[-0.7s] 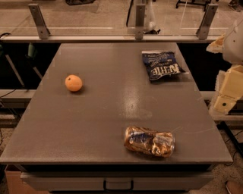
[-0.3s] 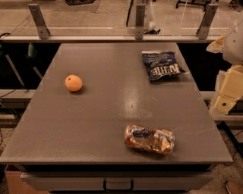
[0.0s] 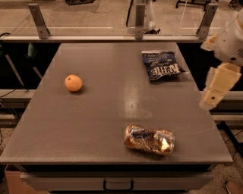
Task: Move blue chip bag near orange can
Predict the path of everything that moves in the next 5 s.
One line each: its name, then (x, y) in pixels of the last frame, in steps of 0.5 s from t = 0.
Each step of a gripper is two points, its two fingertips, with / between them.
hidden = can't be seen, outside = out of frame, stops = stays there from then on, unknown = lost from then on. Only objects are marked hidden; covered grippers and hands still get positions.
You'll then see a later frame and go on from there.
blue chip bag: (162, 66) (162, 66) (161, 66) (160, 65) (159, 65) (162, 61) (164, 57) (163, 51) (158, 53) (150, 56) (138, 59)
robot gripper: (203, 107)/(201, 47) (183, 92)/(187, 45) (174, 83)/(180, 48) (170, 79)/(176, 54) (167, 75)/(172, 61) (168, 69)/(172, 59) (169, 63)/(172, 57) (169, 55)/(171, 49) (164, 57)/(166, 51) (157, 59)/(159, 53) (147, 62)/(149, 56)

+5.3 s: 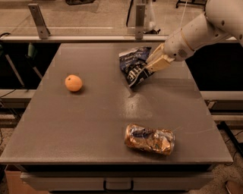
blue chip bag: (136, 66) (129, 76) (125, 82) (126, 87) (132, 89) (137, 92) (143, 94) (147, 97) (151, 101) stops
robot gripper: (145, 68)/(147, 61) (140, 78)/(141, 71) (137, 86)/(138, 78) (138, 90)/(139, 82) (144, 93)/(145, 85) (149, 95)/(150, 87) (155, 97)/(156, 89) (159, 101)/(158, 90) (164, 109)/(159, 89) (173, 120)/(162, 75) (180, 110)/(170, 60)

